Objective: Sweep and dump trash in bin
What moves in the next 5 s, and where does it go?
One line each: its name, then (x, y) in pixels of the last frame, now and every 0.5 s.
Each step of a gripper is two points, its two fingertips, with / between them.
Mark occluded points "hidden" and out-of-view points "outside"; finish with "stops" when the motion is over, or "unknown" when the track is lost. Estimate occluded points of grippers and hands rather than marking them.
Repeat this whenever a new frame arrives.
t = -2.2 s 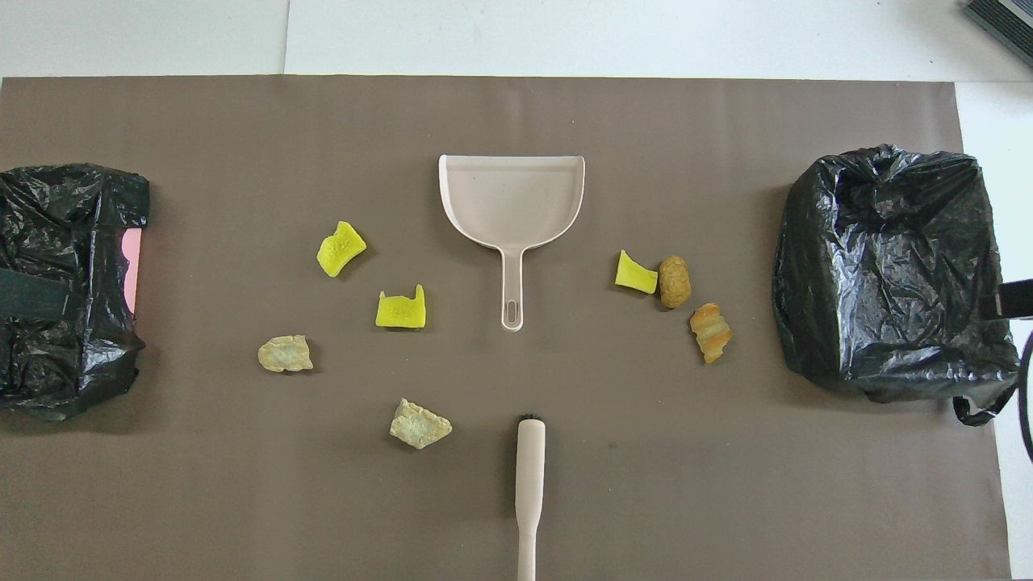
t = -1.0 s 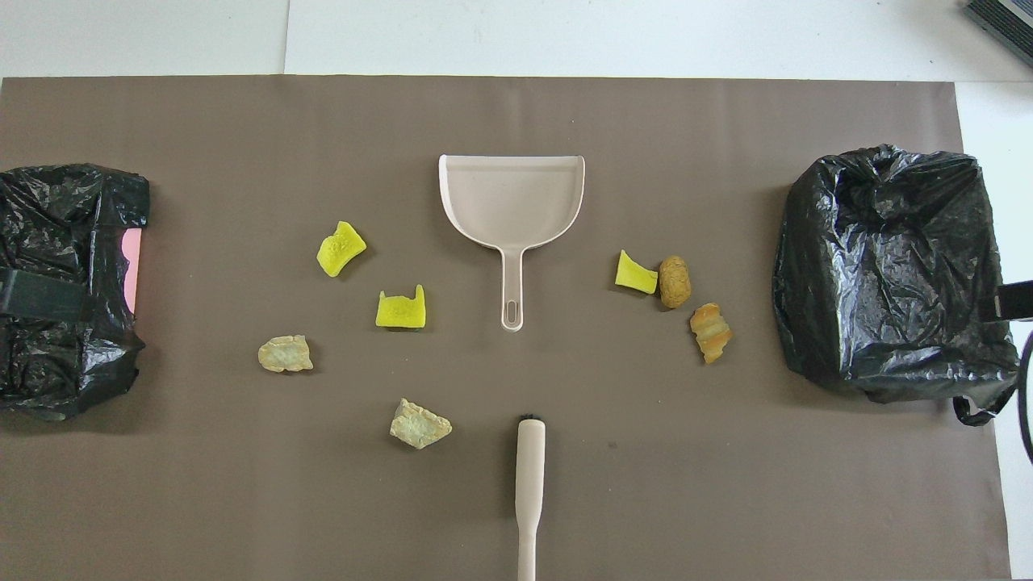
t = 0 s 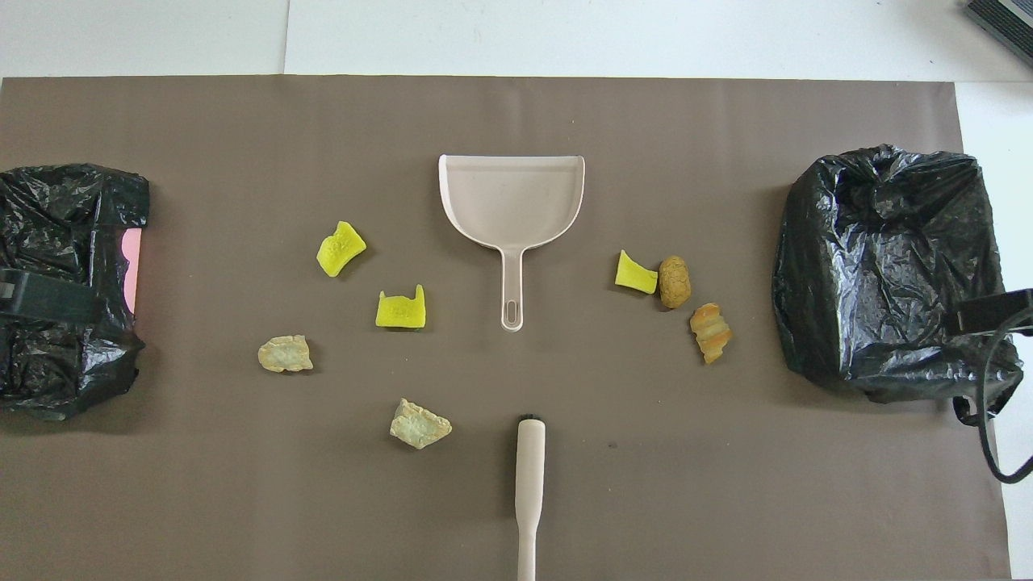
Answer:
beige dustpan: (512, 213) (512, 213) (512, 213) (512, 213) (512, 213) (512, 213) (512, 213) (512, 213) (513, 212) (525, 213) (553, 221)
beige hand brush: (529, 504) (529, 504) (529, 504) (529, 504) (529, 504) (529, 504) (529, 504) (530, 504) (507, 504) (433, 481) (333, 419)
robot's left gripper: (92, 310)/outside (231, 355)/(134, 334) (389, 449)/(305, 426) (489, 506)/(415, 487) (535, 544)/(468, 534) (548, 545)/(483, 536) (556, 571)/(494, 562) (535, 563)/(515, 560) (527, 560)/(510, 557) (445, 545)/(426, 544) (353, 464)/(334, 468)
robot's right gripper: outside/(956, 323) (996, 313)/(910, 315) (910, 300)/(832, 306) (799, 266)/(731, 271) (715, 265)/(653, 266) (604, 262)/(542, 256) (553, 278)/(494, 279) (546, 283)/(489, 285) (530, 284)/(509, 285) (547, 266)/(528, 271) (633, 258)/(617, 271)

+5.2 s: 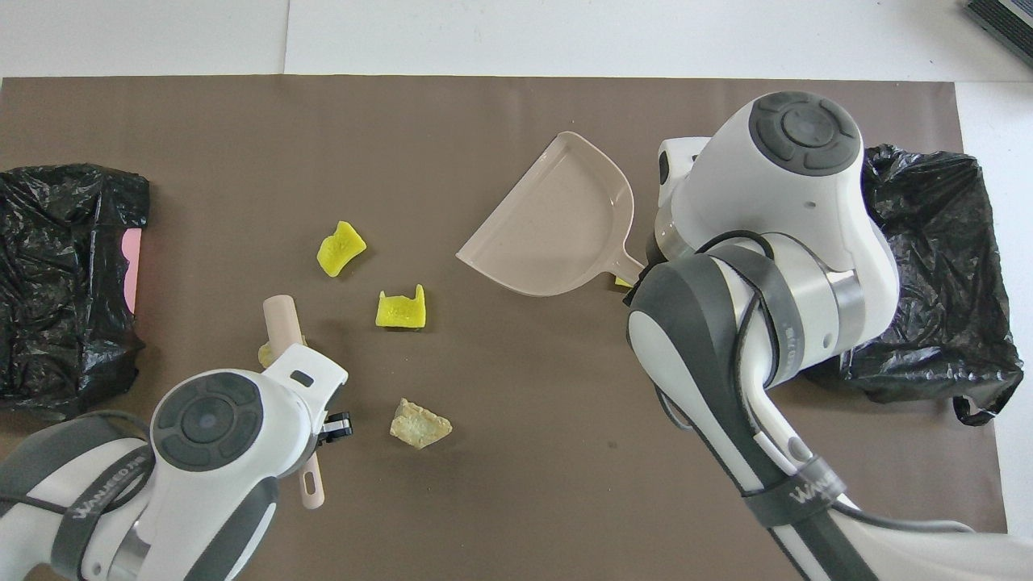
beige dustpan: (563, 224) (568, 325) (554, 372) (527, 371) (519, 369) (516, 368) (516, 368) (516, 368) (496, 353) (490, 349) (486, 347)
beige hand brush: (295, 395) (242, 358) (247, 380) (316, 414) (369, 438) (423, 442) (474, 418) (443, 356) (350, 282) (301, 260) (290, 269)
small croissant piece: (286, 353) (286, 353) (293, 355) (352, 361) (393, 368) (441, 363) (465, 347) (471, 349) (453, 332) (446, 328) (442, 326)
large croissant piece: (420, 424) (420, 424) (420, 424) (417, 424) (421, 419) (447, 410) (487, 399) (483, 403) (464, 385) (457, 381) (452, 379)
robot's left gripper: (316, 436)/(297, 442) (255, 398)/(236, 400) (253, 421)/(235, 421) (326, 455)/(308, 456) (397, 502)/(380, 508) (437, 482)/(419, 486) (488, 458)/(471, 457) (451, 397)/(433, 397) (349, 327)/(332, 323) (259, 276)/(243, 270) (270, 306)/(255, 298)
robot's right gripper: (652, 277)/(638, 294) (667, 337)/(662, 359) (646, 375)/(643, 396) (617, 385)/(612, 405) (604, 386)/(598, 405) (605, 385)/(599, 405) (604, 386)/(599, 405) (604, 386)/(599, 405) (587, 380)/(579, 399) (578, 376)/(570, 395) (572, 374)/(565, 393)

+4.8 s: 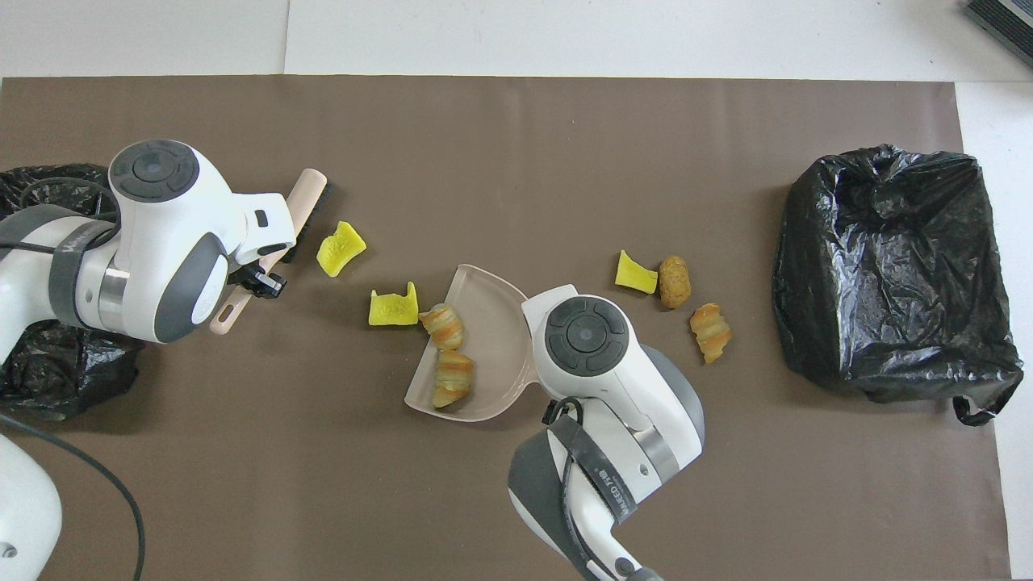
beige dustpan: (486, 347) (486, 347) (486, 347) (486, 347) (510, 341) (609, 314) (772, 280) (930, 265) (989, 272) (983, 281) (1004, 280)
beige hand brush: (271, 247) (324, 303) (375, 337) (409, 362) (398, 361) (422, 393) (465, 460) (495, 515) (503, 523) stops
yellow sponge scrap: (341, 249) (376, 281) (424, 311) (460, 333) (480, 323) (577, 293) (738, 259) (889, 244) (918, 257) (867, 281) (870, 286)
notched yellow sponge scrap: (392, 307) (404, 313) (446, 337) (479, 355) (501, 348) (598, 322) (759, 291) (910, 276) (943, 284) (895, 305) (895, 312)
small croissant piece: (442, 326) (451, 328) (485, 335) (512, 341) (536, 336) (636, 310) (798, 279) (951, 262) (981, 260) (921, 268) (919, 271)
large croissant piece: (452, 379) (454, 381) (463, 387) (470, 392) (493, 387) (590, 365) (750, 335) (900, 319) (944, 323) (919, 336) (923, 338)
robot's left gripper: (260, 290)/(245, 283) (318, 355)/(305, 346) (408, 411)/(394, 403) (406, 405)/(390, 400) (403, 403)/(386, 401) (420, 424)/(402, 424) (474, 525)/(456, 525) (514, 579)/(496, 579) (520, 579)/outside (549, 573)/(499, 578) (527, 459)/(458, 457)
robot's right gripper: (572, 374)/(565, 392) (572, 374)/(564, 393) (572, 374)/(564, 393) (572, 374)/(564, 393) (586, 370)/(578, 389) (704, 347)/(697, 369) (885, 318)/(878, 340) outside outside outside outside

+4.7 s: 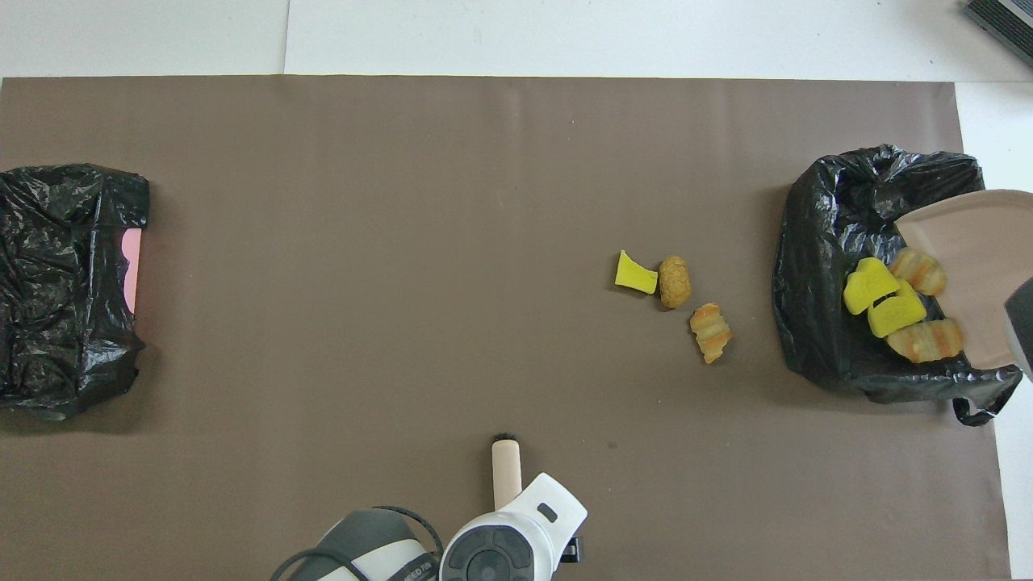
beige dustpan: (986, 281) (1014, 280) (955, 255) (804, 219) (650, 214) (538, 223) (499, 226) (496, 232) stops
robot's left gripper: (559, 544)/(494, 548) (498, 408)/(427, 404) (321, 307)/(235, 290) (167, 291)/(74, 276) (120, 286)/(26, 274) (124, 294)/(30, 280) (127, 283)/(31, 271) (127, 266)/(32, 257) (116, 268)/(18, 259) (115, 272)/(17, 263) (162, 259)/(67, 244)
robot's right gripper: outside outside outside (936, 261)/(917, 285) (694, 312)/(670, 319) (544, 296)/(523, 296) (497, 300)/(477, 298) (507, 313)/(476, 312) (541, 352)/(474, 351) (546, 492)/(477, 497) (552, 579)/outside

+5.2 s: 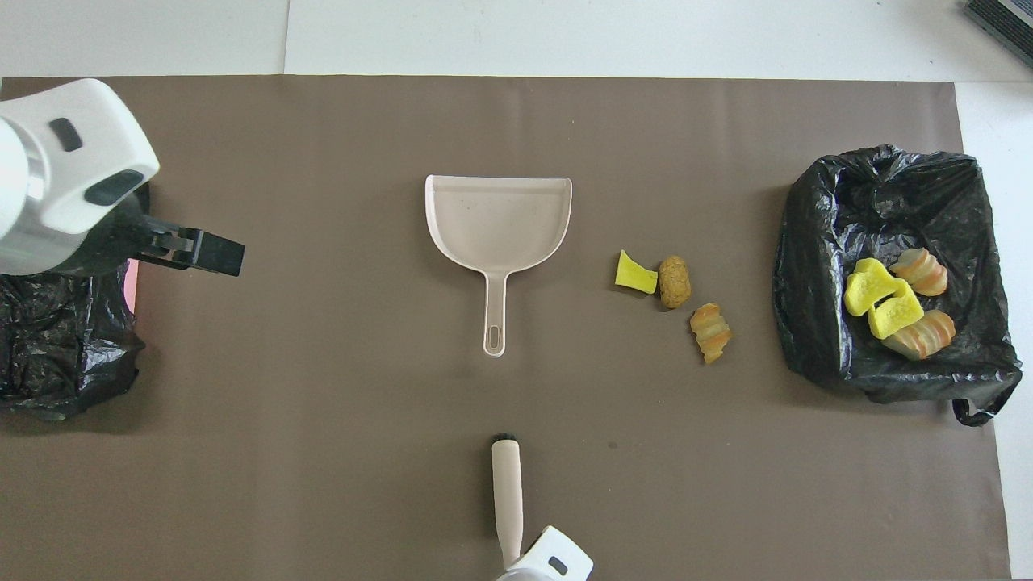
beige dustpan: (497, 236) (497, 236) (497, 236) (498, 234) (500, 228) (487, 213) (500, 263) (502, 303) (504, 311) stops
beige hand brush: (508, 523) (508, 521) (521, 512) (591, 482) (703, 413) (755, 358) (695, 323) (651, 307) (680, 300) (610, 320) (569, 328)
yellow sponge wedge: (634, 274) (634, 274) (634, 274) (634, 274) (634, 274) (634, 274) (621, 271) (560, 249) (558, 249) (538, 252) (503, 256)
brown oval nugget: (675, 281) (675, 281) (675, 281) (675, 281) (675, 281) (675, 281) (658, 273) (600, 260) (599, 260) (554, 273) (497, 285)
striped croissant piece: (710, 331) (710, 331) (710, 331) (710, 331) (710, 331) (710, 331) (671, 321) (608, 307) (607, 307) (564, 312) (492, 328)
robot's left gripper: (241, 261)/(153, 245) (419, 286)/(346, 273) (526, 307)/(464, 299) (529, 310)/(474, 305) (505, 304)/(485, 302) (459, 292)/(439, 283) (431, 313)/(420, 294) (420, 344)/(412, 325) stops
robot's right gripper: outside outside (528, 575)/(511, 577) (599, 553)/(581, 556) (719, 467)/(700, 469) (780, 397)/(762, 399) (706, 360)/(690, 362) (662, 347)/(646, 348) (702, 337)/(686, 341) (634, 356)/(619, 361) (561, 382)/(547, 385)

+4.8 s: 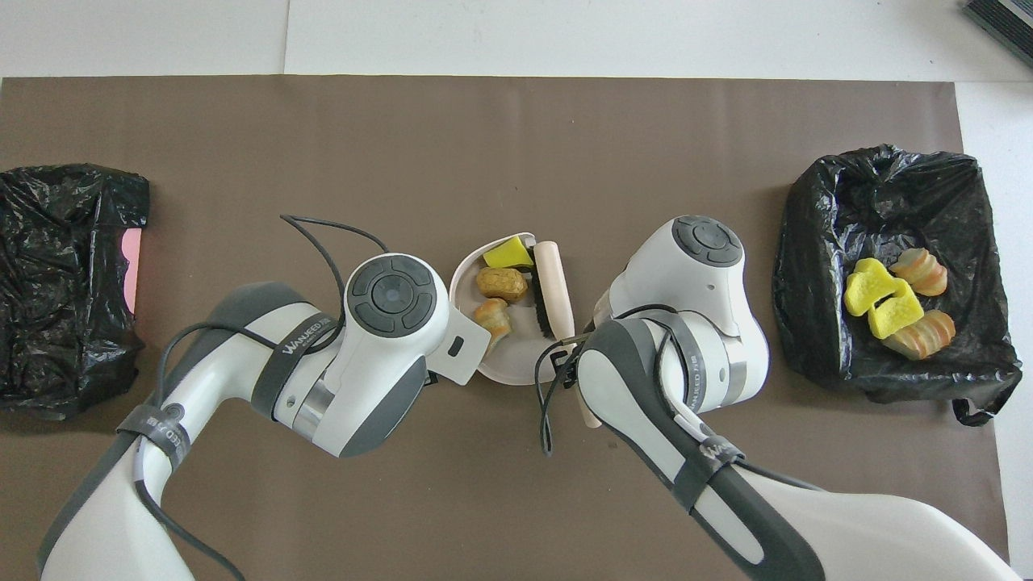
beige dustpan: (502, 315) (502, 315) (491, 305) (438, 286) (291, 252) (100, 230) (4, 252) (0, 310) hidden hidden hidden
beige hand brush: (566, 329) (573, 326) (579, 390) (571, 438) (538, 457) (525, 463) stops
yellow sponge wedge: (508, 253) (493, 261) (489, 251) (446, 230) (310, 197) (136, 171) hidden hidden hidden hidden hidden
brown oval nugget: (500, 282) (491, 290) (483, 280) (433, 259) (291, 226) (118, 207) hidden hidden hidden (0, 292) (0, 292)
striped croissant piece: (491, 324) (495, 335) (484, 326) (431, 308) (293, 280) (134, 263) hidden hidden hidden (27, 318) (27, 318)
robot's left gripper: (420, 348)/(414, 328) (421, 347)/(415, 327) (419, 343)/(415, 323) (355, 309)/(352, 287) (173, 274)/(169, 249) outside outside outside outside outside outside
robot's right gripper: (581, 378)/(566, 381) (585, 381)/(569, 384) (598, 454)/(578, 454) (600, 507)/(581, 507) (545, 515)/(527, 515) (538, 516)/(521, 516) (548, 510)/(503, 510) (591, 419)/(528, 414) (678, 328)/(612, 313) (795, 282)/(719, 268) (918, 289)/(829, 277)

